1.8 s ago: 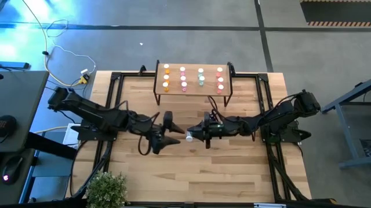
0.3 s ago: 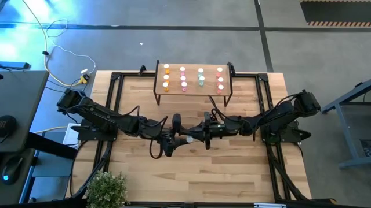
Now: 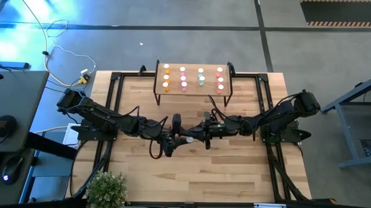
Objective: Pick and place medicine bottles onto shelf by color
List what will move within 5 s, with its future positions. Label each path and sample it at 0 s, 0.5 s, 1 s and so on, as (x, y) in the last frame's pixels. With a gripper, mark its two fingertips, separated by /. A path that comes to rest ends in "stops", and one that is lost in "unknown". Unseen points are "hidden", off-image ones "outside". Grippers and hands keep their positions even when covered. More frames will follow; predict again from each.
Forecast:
teal medicine bottle with white cap: (190, 138) (190, 138) (190, 135) (187, 130) (180, 120) (173, 116) (180, 122) (191, 118) (195, 118) stops
robot's left gripper: (194, 137)/(192, 141) (194, 137)/(192, 141) (194, 134)/(193, 138) (191, 127)/(191, 132) (183, 117)/(184, 122) (176, 112)/(177, 118) (183, 121)/(183, 126) (194, 116)/(195, 121) (200, 117)/(200, 122) stops
robot's right gripper: (187, 131)/(188, 134) (187, 131)/(188, 134) (188, 125)/(188, 129) (188, 122)/(188, 126) (192, 113)/(192, 115) (205, 105)/(205, 102) (209, 112)/(209, 105) (210, 121)/(209, 112) (202, 126)/(201, 118) (196, 127)/(195, 119) (195, 124)/(195, 120)

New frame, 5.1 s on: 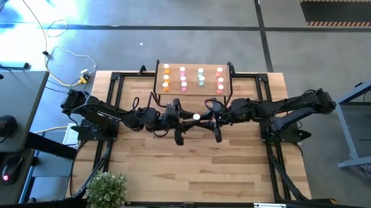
teal medicine bottle with white cap: (196, 118) (196, 118) (197, 117) (213, 94) (223, 91) (225, 95) (213, 102) (202, 96) (202, 90) stops
robot's left gripper: (200, 116)/(201, 121) (200, 116)/(201, 122) (198, 109)/(201, 119) (183, 99)/(186, 110) (160, 82)/(163, 93) (158, 79)/(162, 89) stops
robot's right gripper: (195, 124)/(195, 120) (196, 124)/(195, 120) (196, 124)/(196, 120) (206, 102)/(207, 99) (230, 81)/(233, 79) (222, 97)/(224, 95) (209, 104)/(212, 103) (197, 95)/(201, 94) (199, 90)/(202, 89) stops

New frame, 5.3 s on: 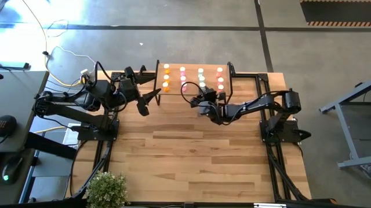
robot's left gripper: (157, 78)/(162, 89) (157, 78)/(162, 89) (157, 79)/(162, 90) (149, 91)/(151, 101) (143, 102)/(144, 110) (144, 108)/(145, 116) (145, 111)/(145, 113) (144, 108)/(144, 109) stops
robot's right gripper: (199, 88)/(204, 87) (199, 91)/(204, 90) (194, 101)/(199, 100) (198, 102)/(203, 99) (228, 82)/(231, 78) (253, 70)/(255, 66) (268, 79)/(269, 74) (257, 93)/(258, 88) (241, 106)/(243, 102) (234, 113)/(235, 109) (234, 113)/(235, 110)

